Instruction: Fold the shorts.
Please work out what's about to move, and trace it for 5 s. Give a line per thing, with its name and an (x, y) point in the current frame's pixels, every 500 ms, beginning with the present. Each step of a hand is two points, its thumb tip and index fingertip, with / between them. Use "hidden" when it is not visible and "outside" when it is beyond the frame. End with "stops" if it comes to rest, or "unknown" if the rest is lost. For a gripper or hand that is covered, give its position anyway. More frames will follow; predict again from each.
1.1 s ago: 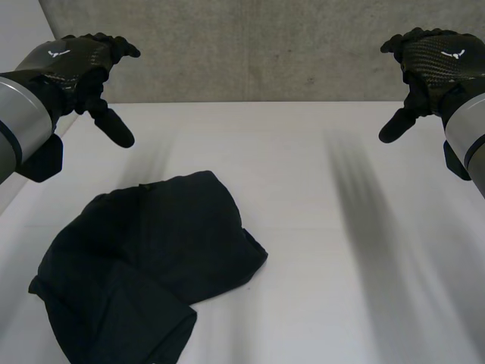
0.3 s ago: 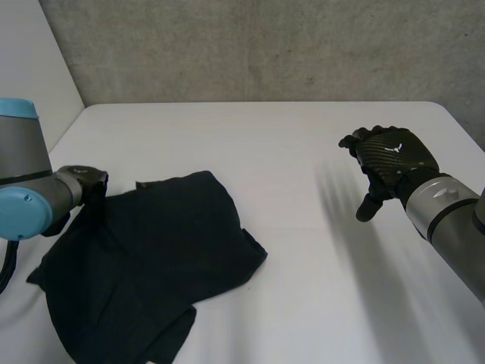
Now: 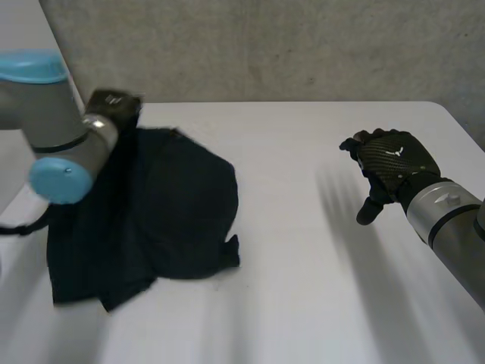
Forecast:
dark shorts: (139, 212) (242, 209) (241, 221) (241, 221) (251, 129) (254, 118) (255, 173) (258, 209) (259, 223) (259, 222) (258, 218)
left gloved robot hand: (132, 133)/(139, 121) (292, 216)/(322, 176) (191, 150)/(226, 68) (190, 186)/(214, 153) outside (99, 60)/(114, 44) (115, 117)/(130, 83) (142, 213)/(157, 149) (161, 284)/(175, 214) (172, 305)/(188, 240) (173, 287)/(187, 239)
right gloved robot hand: (361, 221)/(341, 147) (385, 206)/(371, 131) (371, 187)/(354, 115) (311, 224)/(302, 177) outside (386, 49)/(371, 29) (371, 117)/(352, 83) (346, 232)/(320, 174) (328, 290)/(307, 243) (332, 289)/(316, 260) (344, 273)/(327, 247)

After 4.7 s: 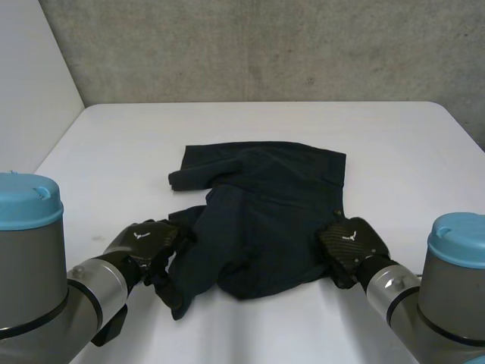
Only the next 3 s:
dark shorts: (259, 221) (257, 217) (253, 219) (251, 226) (248, 216) (248, 214) (258, 238)
left gloved robot hand: (177, 305)/(193, 240) (171, 275)/(183, 239) (165, 258)/(176, 236) (160, 271)/(172, 246) (150, 261)/(159, 241) (143, 231)/(154, 210) (158, 244)/(174, 220)
right gloved robot hand: (338, 284)/(322, 257) (348, 267)/(331, 240) (353, 256)/(336, 230) (351, 259)/(336, 234) (365, 241)/(349, 217) (378, 225)/(361, 204) (366, 251)/(349, 232)

